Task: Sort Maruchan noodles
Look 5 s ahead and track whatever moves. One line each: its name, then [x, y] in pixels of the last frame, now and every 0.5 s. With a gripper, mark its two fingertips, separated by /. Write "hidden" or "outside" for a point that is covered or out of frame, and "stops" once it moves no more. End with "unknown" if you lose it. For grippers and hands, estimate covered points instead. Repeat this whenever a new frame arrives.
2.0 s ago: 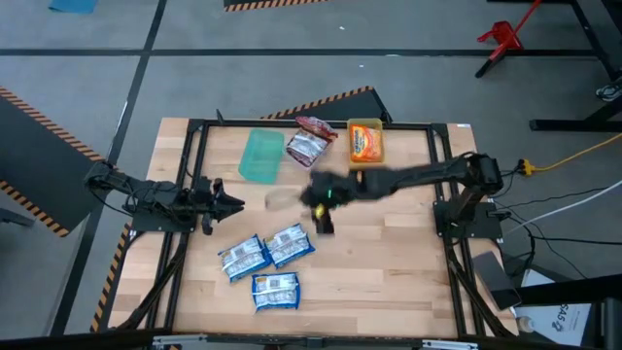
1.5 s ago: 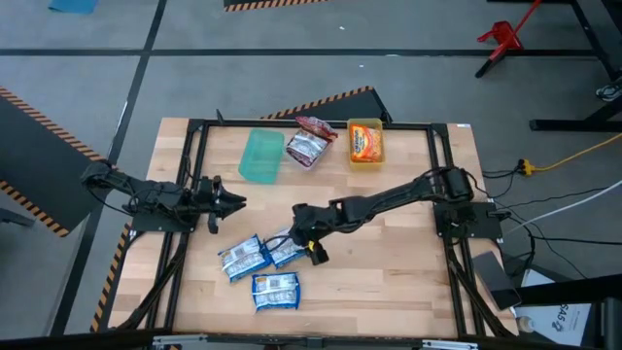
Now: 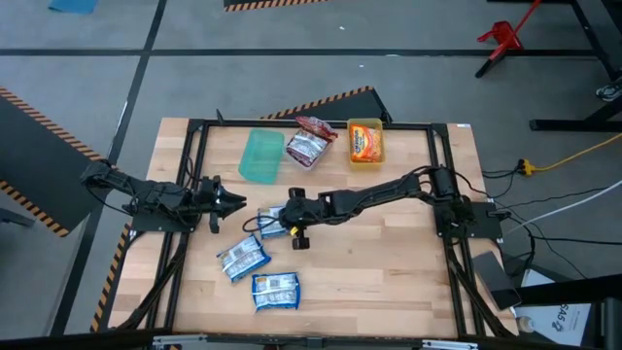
robot's left gripper: [246, 199]/[246, 204] [246, 200]/[246, 204] [246, 200]/[246, 204] [246, 198]/[246, 203] [246, 198]/[246, 203] [246, 202]/[246, 207] [243, 210]/[243, 215] [246, 223]/[247, 229] [252, 224]/[253, 229] [260, 218]/[262, 223] [267, 214]/[269, 219]
robot's right gripper: [282, 221]/[282, 221] [301, 222]/[300, 212] [297, 223]/[295, 208] [297, 219]/[295, 207] [295, 213]/[295, 213] [290, 205]/[290, 205] [298, 197]/[298, 193] [294, 216]/[290, 198] [296, 211]/[289, 194] [292, 212]/[285, 195] [301, 213]/[293, 197]

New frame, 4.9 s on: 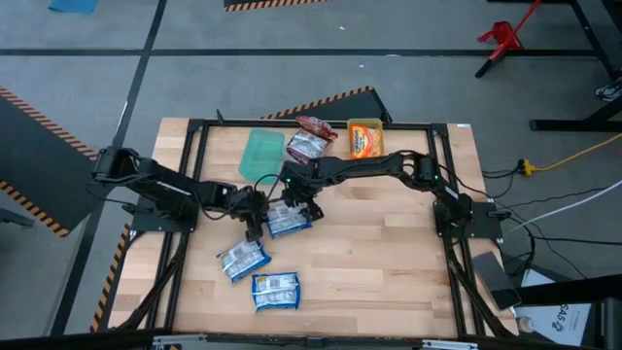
blue noodle packet: [288, 218] [290, 216] [293, 215] [290, 213] [288, 209] [283, 199] [277, 182] [269, 171] [268, 173] [272, 178] [273, 181]
teal plastic container: [261, 156] [261, 156] [261, 156] [261, 156] [261, 156] [261, 156] [260, 156] [252, 149] stops
robot's left gripper: [266, 216]/[267, 220] [270, 209]/[272, 213] [275, 203]/[277, 208] [275, 203]/[277, 207] [275, 203]/[276, 208] [271, 205]/[273, 210] [264, 187]/[266, 191] [256, 178]/[259, 182] [241, 174]/[245, 178] [244, 180]/[248, 183] [244, 181]/[248, 185]
robot's right gripper: [300, 213]/[292, 196] [306, 216]/[298, 200] [306, 219]/[300, 205] [303, 211]/[301, 206] [300, 206]/[300, 206] [294, 200]/[294, 200] [274, 168]/[274, 168] [264, 140]/[264, 140] [261, 157]/[260, 141] [271, 166]/[269, 149] [278, 184]/[278, 167]

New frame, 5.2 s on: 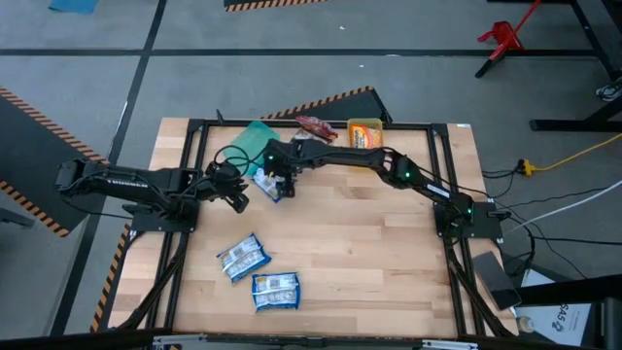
blue noodle packet: [273, 182] [273, 183] [275, 192] [276, 200] [277, 200] [277, 201] [278, 201] [273, 198] [267, 195] stops
robot's left gripper: [245, 181]/[248, 185] [244, 180]/[248, 184] [244, 179]/[248, 183] [244, 179]/[248, 183] [244, 180]/[248, 184] [244, 180]/[248, 184] [244, 179]/[248, 183] [245, 181]/[248, 185] [248, 184]/[251, 190] [253, 182]/[256, 190] [256, 186]/[259, 194]
robot's right gripper: [278, 184]/[278, 167] [280, 183]/[281, 178] [282, 189]/[282, 189] [279, 196]/[279, 196] [266, 190]/[269, 179] [274, 193]/[277, 186] [271, 194]/[271, 194] [268, 181]/[268, 181] [268, 193]/[270, 186] [283, 203]/[284, 191] [293, 207]/[293, 195]

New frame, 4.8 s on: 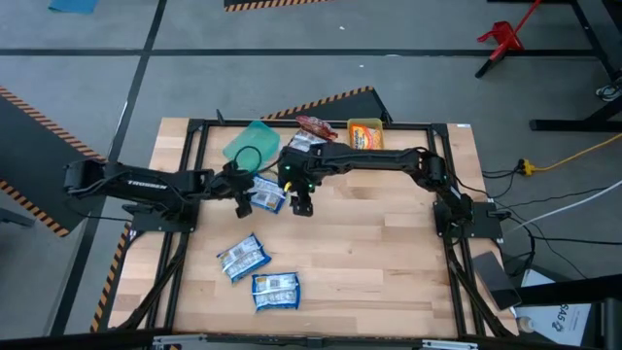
blue noodle packet: [265, 193] [270, 197] [272, 198] [276, 202] [278, 202] [278, 198] [279, 198] [279, 197] [279, 196] [278, 195] [274, 191]
robot's left gripper: [255, 184]/[258, 193] [258, 193]/[261, 199] [259, 197]/[259, 197] [265, 199]/[265, 199] [268, 198]/[268, 198] [270, 193]/[270, 193] [270, 193]/[270, 193] [271, 193]/[271, 193] [274, 193]/[274, 193] stops
robot's right gripper: [291, 207]/[291, 194] [294, 207]/[294, 195] [302, 184]/[303, 170] [342, 162]/[344, 146] [324, 187]/[326, 173] [292, 199]/[294, 186] [277, 209]/[281, 187] [278, 206]/[284, 186] [280, 201]/[285, 185] [283, 195]/[283, 194] [279, 193]/[279, 193]

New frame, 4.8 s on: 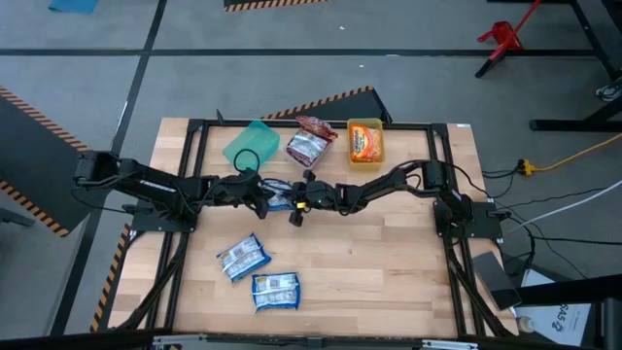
blue noodle packet: [277, 194] [269, 187] [259, 166] [254, 157] [252, 154] stops
robot's left gripper: [276, 193]/[276, 193] [276, 191]/[276, 191] [270, 173]/[270, 173] [256, 144]/[256, 144] [245, 143]/[245, 143] [237, 146]/[237, 146] [232, 144]/[237, 146] [255, 168]/[257, 171] [254, 180]/[254, 184] [252, 188]/[253, 192] [247, 176]/[249, 180]
robot's right gripper: [282, 193]/[282, 193] [274, 190]/[274, 190] [264, 171]/[264, 171] [257, 136]/[257, 136] [250, 139]/[250, 139] [253, 145]/[254, 142] [254, 158]/[257, 149] [261, 183]/[260, 174] [245, 233]/[241, 221] [242, 247]/[236, 230] [251, 236]/[246, 219]

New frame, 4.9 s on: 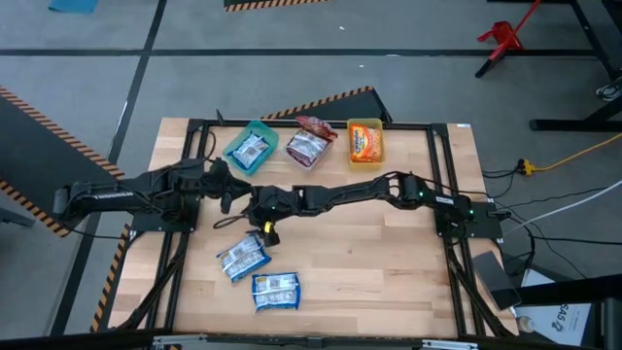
blue noodle packet: [244, 258] [244, 258] [244, 258] [244, 258] [243, 259] [242, 260] [240, 257] [240, 249] [245, 225] [252, 218] [252, 218]
robot's left gripper: [250, 183]/[252, 187] [239, 174]/[242, 177] [235, 158]/[238, 162] [213, 134]/[215, 138] stops
robot's right gripper: [246, 239]/[242, 222] [268, 219]/[262, 200] [254, 243]/[245, 223] [239, 270]/[232, 250] [235, 271]/[228, 253] [241, 265]/[234, 249] [243, 257]/[240, 248] [242, 247]/[242, 246] [235, 215]/[235, 215] [234, 212]/[234, 209] [238, 222]/[238, 206]

